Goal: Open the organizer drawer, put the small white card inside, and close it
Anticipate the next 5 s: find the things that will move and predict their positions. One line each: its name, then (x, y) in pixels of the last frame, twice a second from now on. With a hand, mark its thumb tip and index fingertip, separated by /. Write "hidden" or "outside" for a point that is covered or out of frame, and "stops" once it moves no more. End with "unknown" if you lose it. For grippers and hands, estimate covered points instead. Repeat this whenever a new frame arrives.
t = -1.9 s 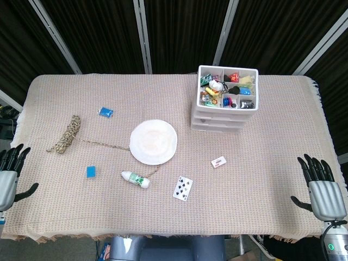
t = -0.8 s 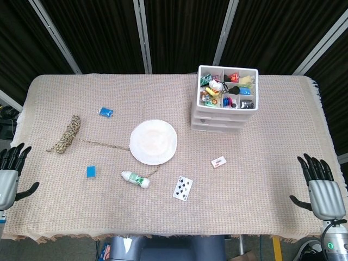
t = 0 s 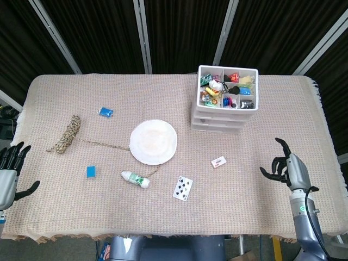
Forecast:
clear plastic drawer: (224, 103) (224, 103) (224, 103) (224, 103) (224, 103) (224, 103) (224, 103) (224, 103) (222, 104) (220, 108) (220, 113)
right robot hand: (261, 168)/(276, 139) (231, 154)/(242, 136) (216, 152)/(226, 137) (210, 146)/(219, 133) (208, 136)/(218, 124) (207, 129)/(216, 118) (208, 125)/(215, 117) (208, 122)/(214, 116) (206, 124)/(211, 118) (204, 129)/(209, 122) (206, 134)/(210, 128)

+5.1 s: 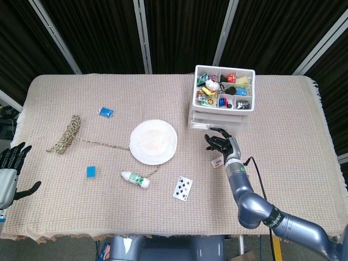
clear plastic drawer: (221, 115) (221, 115) (221, 115) (221, 115) (221, 116) (221, 119) (221, 125) (221, 129) stops
right robot hand: (206, 135)/(210, 129) (203, 148)/(210, 135) (218, 150)/(227, 128) (237, 145)/(244, 120) (234, 146)/(240, 124) (233, 145)/(238, 130) (234, 151)/(237, 138) (235, 156)/(241, 133) (239, 168)/(244, 136) (236, 188)/(235, 158) (229, 186)/(228, 161)

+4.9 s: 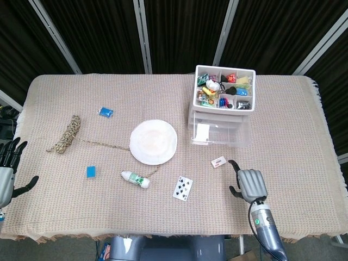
small white card: (219, 162) (219, 162) (218, 162) (218, 163) (217, 166) (220, 169) (227, 163) (233, 136) (229, 130) (226, 131) (226, 131)
right robot hand: (231, 187)/(229, 162) (224, 179)/(222, 159) (220, 174)/(219, 157) (218, 172)/(218, 157) (216, 172)/(216, 160) (219, 175)/(219, 163) (227, 170)/(226, 157) (231, 143)/(233, 129) (229, 137)/(232, 114) (228, 146)/(228, 120) (232, 168)/(223, 149)

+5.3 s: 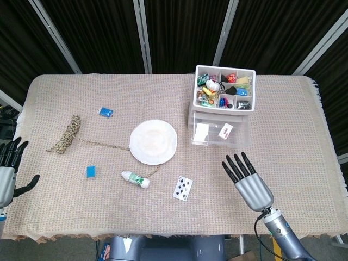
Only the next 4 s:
small white card: (226, 131) (226, 131) (226, 127) (226, 120) (225, 113) hidden hidden hidden hidden
clear plastic drawer: (221, 129) (221, 129) (222, 125) (221, 118) (221, 110) (221, 105) stops
right robot hand: (239, 182)/(223, 163) (229, 176)/(214, 157) (224, 166)/(212, 147) (221, 158)/(210, 139) (221, 150)/(211, 130) (220, 144)/(211, 125) (219, 143)/(210, 124) (227, 161)/(218, 131) (261, 189)/(263, 151)

